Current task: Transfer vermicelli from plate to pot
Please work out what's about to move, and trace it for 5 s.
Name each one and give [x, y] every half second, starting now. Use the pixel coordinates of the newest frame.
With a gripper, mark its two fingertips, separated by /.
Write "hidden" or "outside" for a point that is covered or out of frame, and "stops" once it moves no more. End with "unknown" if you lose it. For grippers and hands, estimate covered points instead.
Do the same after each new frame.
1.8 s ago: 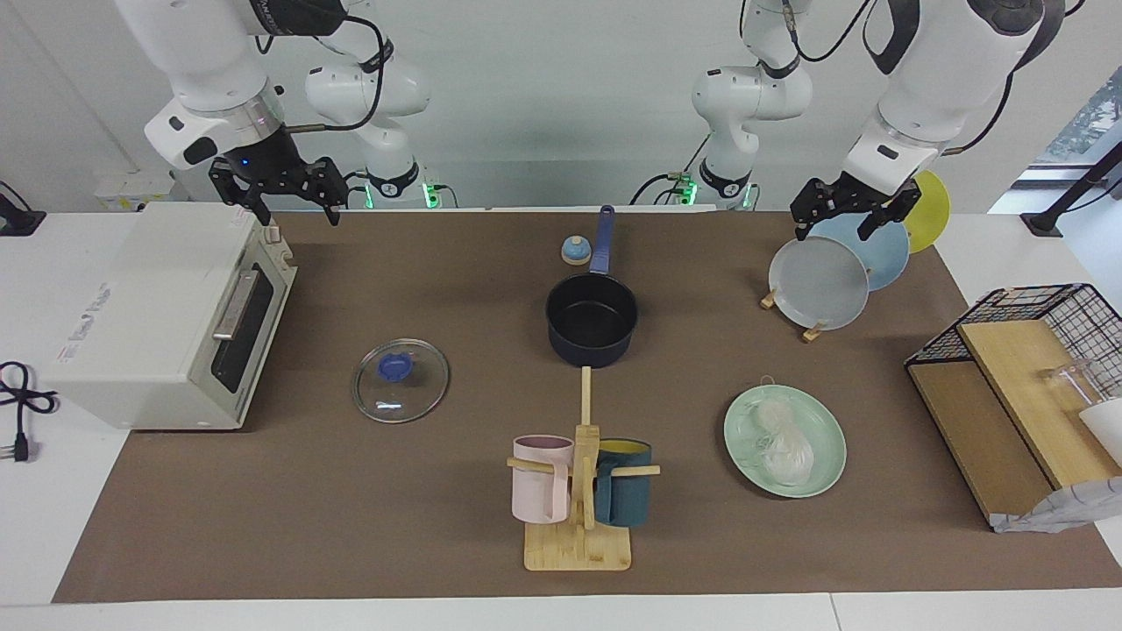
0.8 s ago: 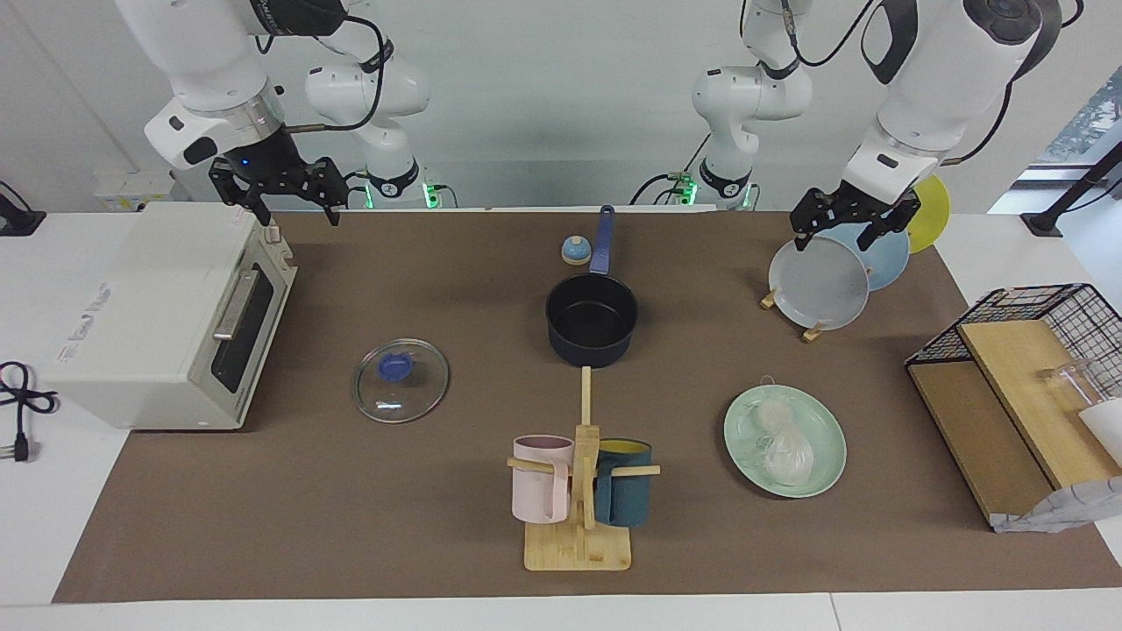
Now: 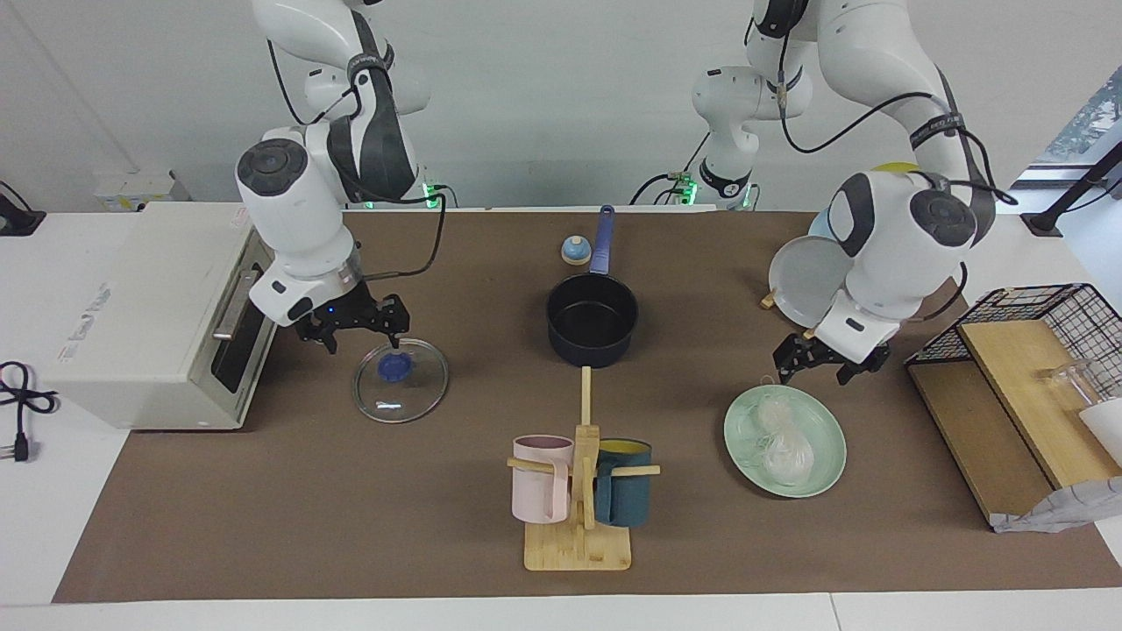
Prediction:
white vermicelli bundle: [784, 443] [785, 446] [780, 423] [710, 348] [604, 309] [598, 323] stops
glass lid with blue knob: [400, 380] [400, 380] [400, 380] [400, 380] [400, 380] [398, 380] [405, 375] [465, 348] [561, 303] [588, 297] [590, 300]
robot's left gripper: [786, 383]/[840, 383] [763, 439]/[813, 441] [778, 433]/[793, 434] [695, 313]/[710, 312] [583, 297]/[596, 297] [588, 326]/[600, 325] [627, 299]/[670, 296] [792, 254]/[849, 254] [806, 243]/[865, 244] stops
robot's right gripper: [337, 349]/[394, 344] [359, 365]/[410, 361] [368, 371]/[417, 367] [374, 380]/[421, 376] [380, 381]/[417, 377] [383, 381]/[414, 378] [384, 378]/[416, 373] [445, 351]/[477, 346] [550, 300]/[581, 299] [577, 294]/[607, 295] [583, 297]/[613, 298]

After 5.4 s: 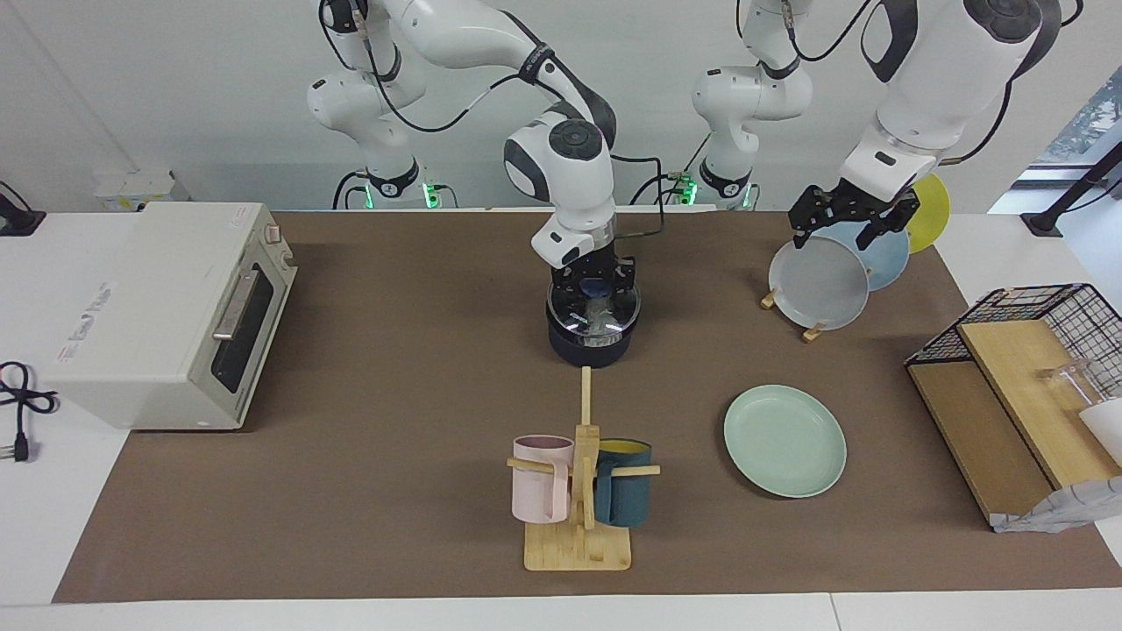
robot's right gripper: [583, 300]/[612, 300] [581, 303]/[610, 303] [579, 304]/[608, 304] [581, 304]/[611, 304] [585, 305]/[615, 305] [583, 306]/[614, 305] [582, 311]/[614, 310] [569, 309]/[617, 309] [499, 304]/[554, 307] [348, 270]/[409, 271] [286, 222]/[348, 223]

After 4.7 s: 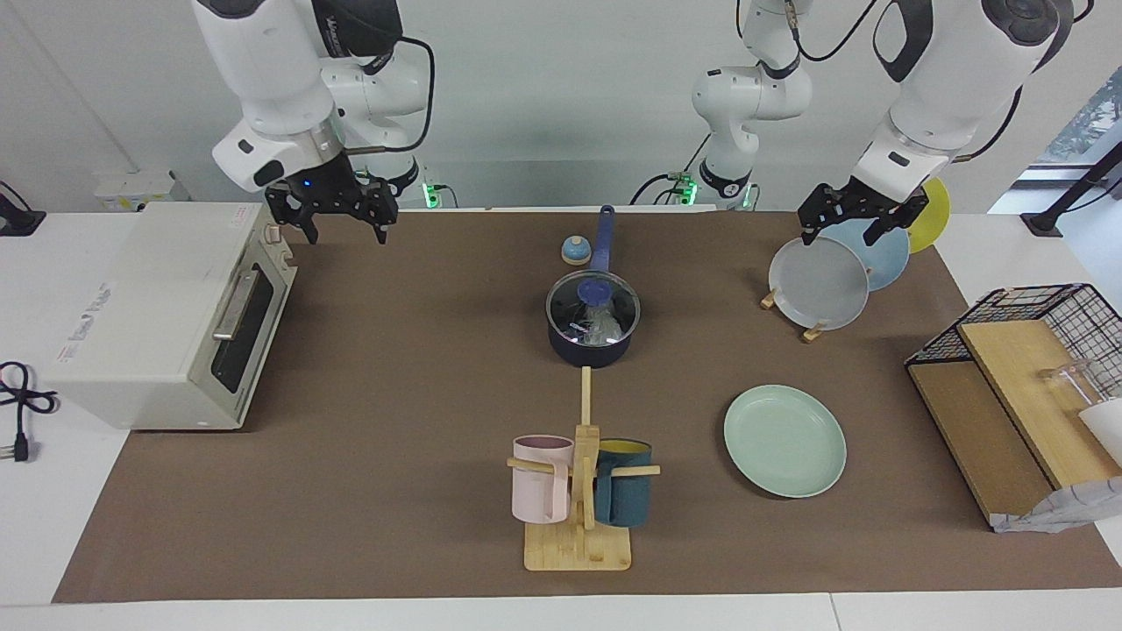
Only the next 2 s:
robot's right gripper: [318, 240]/[381, 240] [283, 226]/[345, 227] [260, 235]/[322, 234] [252, 239]/[314, 239] [239, 235]/[302, 236]

